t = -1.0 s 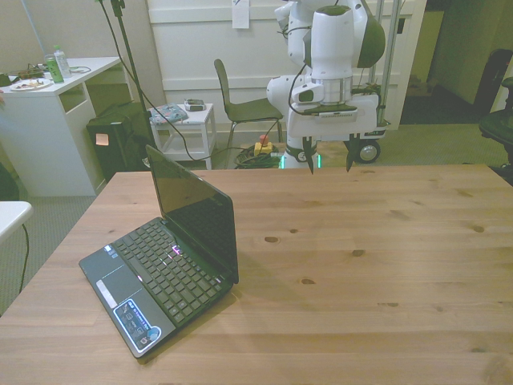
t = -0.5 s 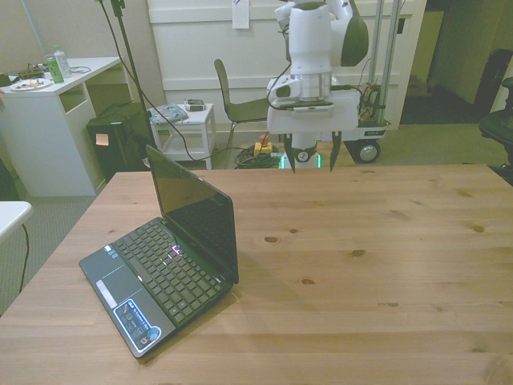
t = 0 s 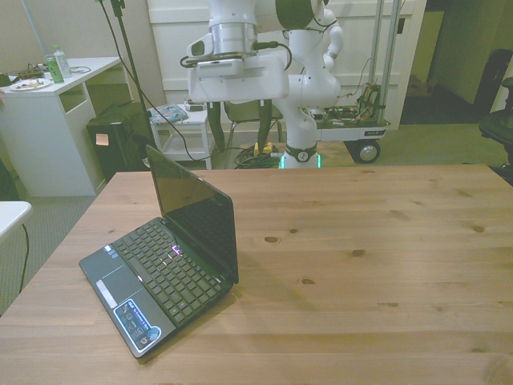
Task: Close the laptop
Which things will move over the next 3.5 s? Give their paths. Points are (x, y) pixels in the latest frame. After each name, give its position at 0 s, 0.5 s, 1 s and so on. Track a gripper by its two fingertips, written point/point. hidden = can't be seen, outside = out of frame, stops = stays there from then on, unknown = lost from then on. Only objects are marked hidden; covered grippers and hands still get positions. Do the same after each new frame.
black laptop: (168, 255) (168, 255) (168, 255) (168, 255) (163, 258) (154, 268) (150, 279) (149, 281)
gripper: (232, 147)/(268, 147) (215, 159)/(251, 161) (221, 165)/(247, 168) (220, 170)/(226, 171) (176, 166)/(176, 166) (133, 196)/(133, 196) (125, 241)/(125, 241) (134, 248)/(134, 248)

